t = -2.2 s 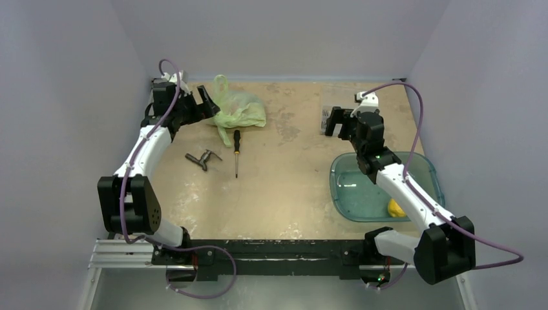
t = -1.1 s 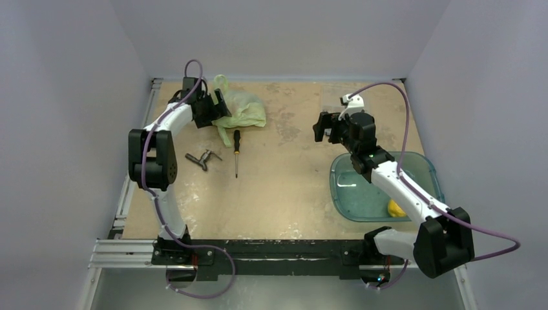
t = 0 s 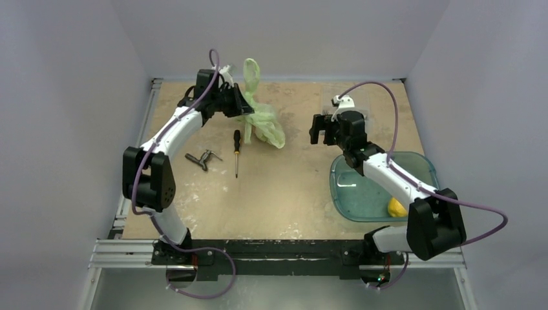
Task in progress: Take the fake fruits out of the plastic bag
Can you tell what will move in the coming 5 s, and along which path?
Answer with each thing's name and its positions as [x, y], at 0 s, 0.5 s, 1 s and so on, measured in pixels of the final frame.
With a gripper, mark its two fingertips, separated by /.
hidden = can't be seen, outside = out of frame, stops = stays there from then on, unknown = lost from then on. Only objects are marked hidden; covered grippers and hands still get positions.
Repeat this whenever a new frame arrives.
light green plastic bag: [263, 118] [273, 157] [267, 161] [260, 164] [253, 167] [261, 166] [265, 169] stops
robot's left gripper: [253, 111]/[254, 111] [264, 148]/[265, 148] [258, 151]/[268, 154] [235, 139]/[253, 144] [222, 137]/[241, 141] [219, 134]/[243, 141] [237, 142]/[253, 151] [237, 145]/[256, 157] [254, 154]/[256, 155] [257, 158]/[258, 158] [258, 158]/[258, 158]
robot's right gripper: [309, 131]/[333, 129] [292, 155]/[316, 150] [277, 168]/[301, 160] [260, 166]/[283, 158] [243, 167]/[266, 157] [262, 166]/[267, 165] [272, 165]/[272, 164] [280, 162]/[281, 162] [284, 158]/[285, 158] [259, 168]/[277, 160] [257, 177]/[269, 170]

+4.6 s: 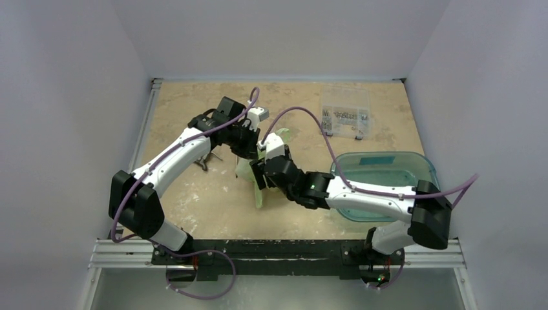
light green plastic bag: [265, 168] [267, 168] [268, 167] [268, 165] [270, 166] [270, 167] [270, 167] [274, 165] stops
robot's left gripper: [258, 158]/[258, 158] [258, 158]/[258, 158] [251, 148]/[252, 149] [250, 144]/[266, 158] [249, 154]/[250, 154] [255, 151]/[255, 152] [257, 152]/[258, 152] [250, 147]/[250, 148] [244, 140]/[257, 149] [250, 143]/[268, 167] [246, 142]/[263, 168]
robot's right gripper: [257, 171]/[275, 162] [260, 174]/[264, 172] [284, 171]/[285, 171] [279, 175]/[280, 175] [282, 176]/[283, 176] [289, 170]/[298, 168] [261, 169]/[283, 156] [286, 160]/[289, 159] [296, 160]/[297, 159] [292, 161]/[293, 161] [291, 160]/[292, 160]

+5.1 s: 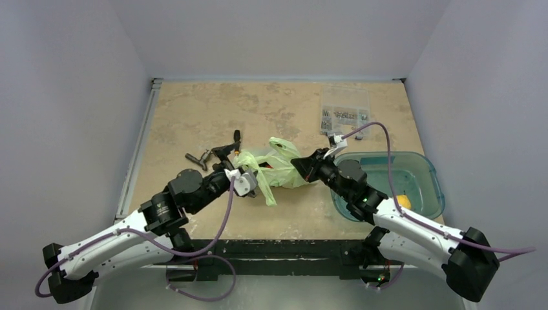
light green plastic bag: [274, 169] [273, 167] [273, 163] [266, 167] [269, 124] [270, 153] [267, 153] [268, 152] [271, 168] [271, 169] [267, 169]
red fake fruit: [267, 169] [271, 170] hidden [272, 182] hidden [270, 160] [270, 154] hidden hidden [260, 163] [259, 166]
robot's left gripper: [242, 142]/[258, 170] [270, 175]/[267, 197] [261, 142]/[262, 142] [239, 128]/[240, 128] [238, 97]/[238, 97] [241, 135]/[241, 135] [239, 130]/[240, 130] [241, 129]/[242, 129] [240, 131]/[240, 131] [221, 142]/[247, 146] [213, 188]/[230, 185]
robot's right gripper: [292, 160]/[293, 160] [292, 158]/[294, 158] [294, 157]/[295, 157] [299, 150]/[300, 150] [299, 93]/[300, 93] [302, 159]/[318, 158] [271, 146]/[280, 141] [263, 150]/[264, 149] [247, 192]/[266, 175] [252, 183]/[273, 167] [248, 180]/[267, 166]

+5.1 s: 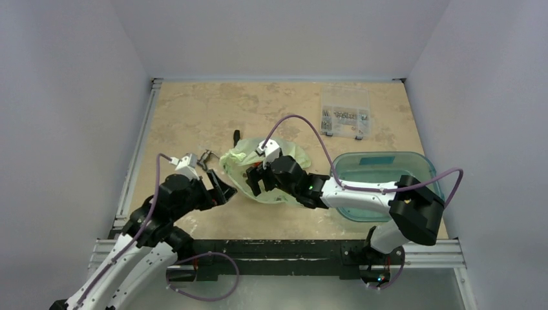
light green plastic bag: [266, 170] [266, 168] [268, 167] [275, 169] [276, 169] [276, 174] stops
red fake fruit: [259, 166] [265, 165] [271, 165] [267, 165] [267, 158] [267, 158] hidden hidden [267, 158] [269, 159] [270, 161]
robot's left gripper: [217, 194]/[236, 189] [234, 183]/[239, 181] [227, 191]/[227, 191] [225, 182]/[246, 179] [222, 182]/[241, 179] [214, 150]/[238, 162] [261, 159]/[273, 183] [260, 162]/[270, 188] [263, 166]/[269, 194] [265, 173]/[269, 201] [258, 173]/[260, 182]
robot's right gripper: [247, 181]/[265, 167] [249, 182]/[269, 168] [285, 137]/[304, 132] [255, 167]/[273, 155] [285, 193]/[299, 187] [281, 190]/[296, 184] [282, 177]/[292, 177] stops

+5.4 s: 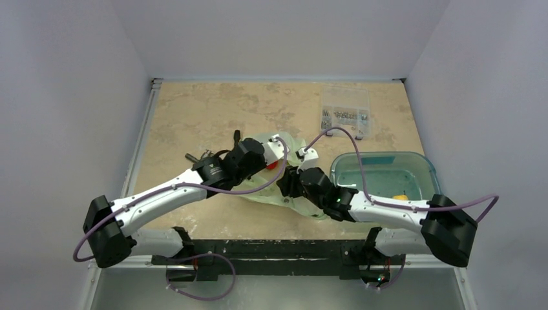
light green plastic bag: [278, 173] [283, 172] [282, 171] [282, 170] [289, 170] [282, 170] [286, 170] [288, 171] stops
red fake fruit: [271, 163] [269, 164] hidden hidden [277, 166] [299, 161] [341, 149] [353, 154] [349, 167] [346, 179] [345, 184]
robot's left gripper: [254, 156]/[254, 157] [267, 157]/[267, 157] [269, 157]/[270, 157] [270, 158]/[271, 158] [267, 155]/[268, 156] stops
robot's right gripper: [277, 182]/[286, 180] [262, 171]/[278, 167] [261, 163]/[282, 160] [264, 160]/[275, 157] [270, 165]/[281, 162] [292, 158]/[303, 154] [341, 134]/[355, 139] [357, 158]/[367, 166] [348, 174]/[357, 183] [348, 167]/[361, 181] [340, 142]/[358, 149]

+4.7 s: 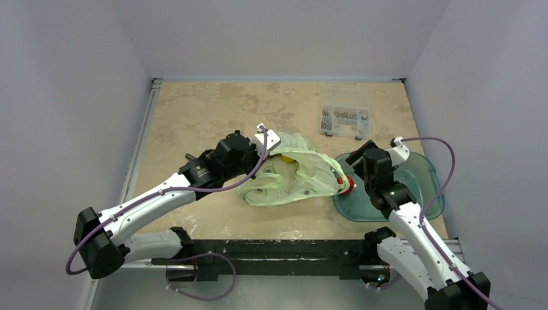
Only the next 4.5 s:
light green plastic bag: [291, 171] [291, 171] [289, 171] [288, 171] [287, 170] [287, 169] [291, 164] [291, 159] stops
robot's right gripper: [352, 153]/[366, 166] [315, 140]/[332, 140] [287, 168]/[296, 163] [278, 172]/[288, 172] [268, 162]/[279, 165] [272, 152]/[285, 158] [277, 150]/[295, 158] [277, 140]/[284, 142] [286, 147]/[287, 147] [289, 157]/[290, 157]

